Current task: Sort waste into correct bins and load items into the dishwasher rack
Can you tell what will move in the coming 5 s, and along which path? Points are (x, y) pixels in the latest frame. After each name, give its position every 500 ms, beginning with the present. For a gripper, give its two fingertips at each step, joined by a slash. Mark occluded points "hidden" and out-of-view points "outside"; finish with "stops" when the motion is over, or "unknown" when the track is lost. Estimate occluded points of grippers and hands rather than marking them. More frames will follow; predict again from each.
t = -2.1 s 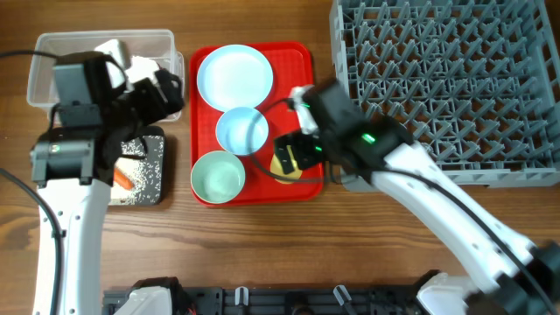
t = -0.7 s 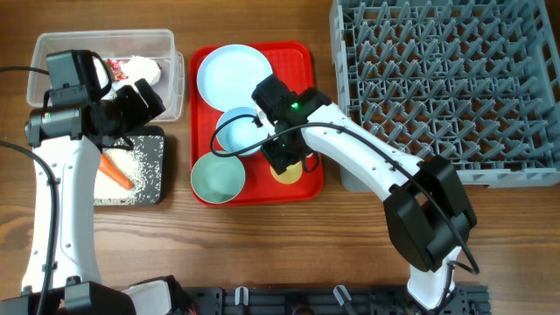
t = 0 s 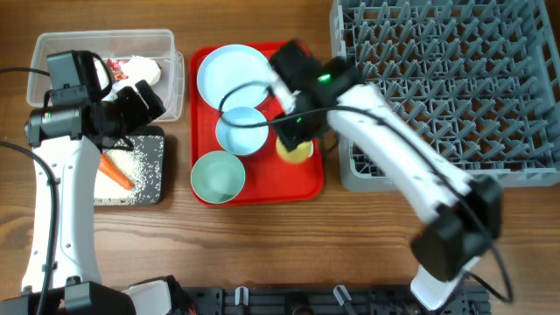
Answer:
yellow cup: (294, 146) (388, 123) (398, 142) (403, 155) stops
white spoon: (304, 129) (304, 129) (304, 129) (304, 129) (304, 129) (304, 129) (302, 130) (306, 129) (311, 117) (362, 105) (360, 126)
robot's right gripper: (287, 141)/(311, 128) (385, 112)/(416, 112) (400, 134)/(429, 137) (395, 125)/(433, 130) (320, 83)/(349, 78) (290, 117)/(304, 113) (296, 125)/(310, 122) (305, 126)/(306, 126) (305, 116)/(306, 115) (368, 81)/(370, 81) (353, 116)/(374, 112)

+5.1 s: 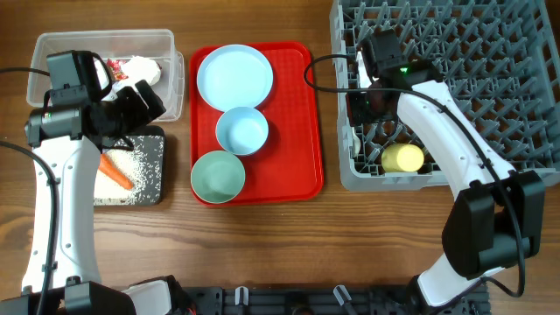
light blue bowl: (242, 131) (242, 131) (242, 131) (242, 131) (245, 127) (263, 104) hidden (391, 3) (388, 17) (384, 26) (375, 33)
robot's right gripper: (353, 114)/(376, 111) (326, 86)/(349, 82) (268, 105)/(287, 102) (266, 126)/(277, 127) (260, 138)/(266, 138) (276, 129)/(277, 129) (376, 17)/(377, 17) outside (395, 4)/(396, 4) (392, 16)/(392, 16) (363, 26)/(376, 16)

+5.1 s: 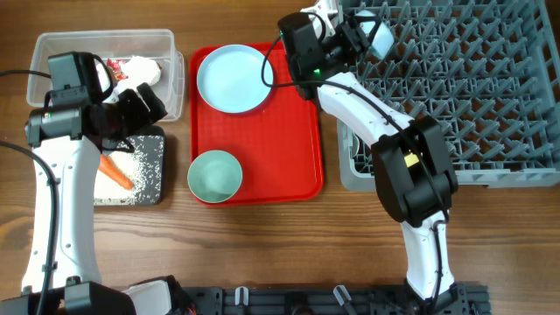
light blue bowl: (373, 35) (366, 45) (364, 49) stops
pale green bowl: (214, 176) (214, 176) (214, 176) (214, 176) (216, 173) (227, 158) (257, 143) (328, 117) (398, 91) (389, 98) (379, 105)
robot's right gripper: (361, 28)/(378, 14) (343, 34)/(367, 13) (312, 54)/(338, 30) (236, 113)/(268, 105) (240, 166)/(255, 167) (250, 163)/(250, 163) (289, 133)/(289, 133) (391, 47)/(391, 47) (410, 81)/(411, 80) (407, 82)/(408, 82) (390, 88)/(395, 83)

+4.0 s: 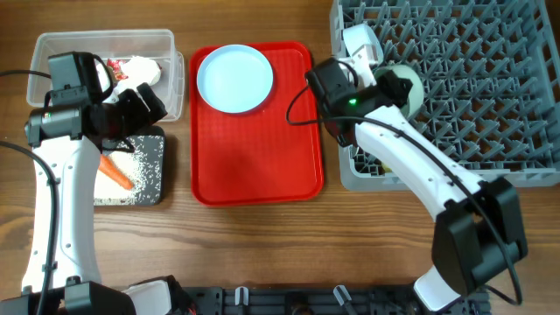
pale green bowl: (398, 91) (389, 98) (379, 105) (370, 112) (368, 116) (367, 116) hidden (367, 118) stops
light blue plate: (235, 79) (235, 79) (235, 79) (235, 79) (235, 79) (235, 79) (235, 79) (235, 79) (235, 79) (238, 91) (245, 100)
robot's right gripper: (410, 81)/(411, 80) (407, 82)/(408, 82) (390, 88)/(395, 83) (350, 101)/(368, 77) (299, 94)/(331, 66) (244, 144)/(279, 122) (242, 73)/(287, 60) (243, 88)/(274, 91) (262, 90)/(278, 94) (270, 100)/(276, 102) (280, 115)/(280, 115)

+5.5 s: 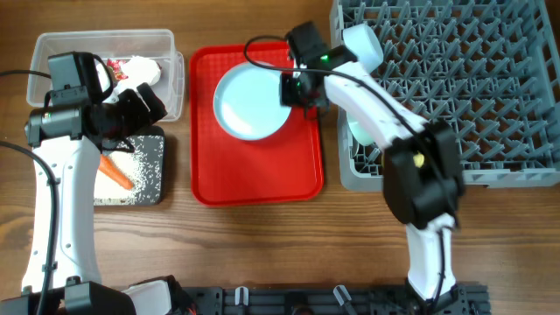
light blue plate: (252, 101) (310, 72) (368, 44) (414, 26) (414, 42) stops
robot's right gripper: (292, 96)/(292, 96) (400, 29)/(400, 29) (501, 25)/(501, 25) (469, 23)/(469, 23) (446, 34)/(458, 33) (405, 28)/(457, 28) (379, 70)/(444, 61) (405, 87)/(473, 77) (421, 99)/(484, 96) (404, 155)/(454, 156) (401, 158)/(451, 157)

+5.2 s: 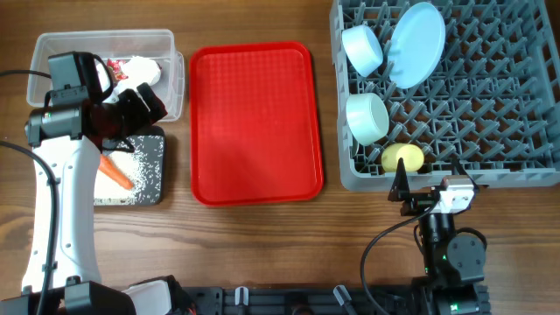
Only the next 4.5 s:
robot's left gripper: (125, 130)/(162, 105) (123, 127)/(166, 105) (118, 142)/(164, 136) (130, 160)/(174, 156) (135, 165)/(176, 159) stops

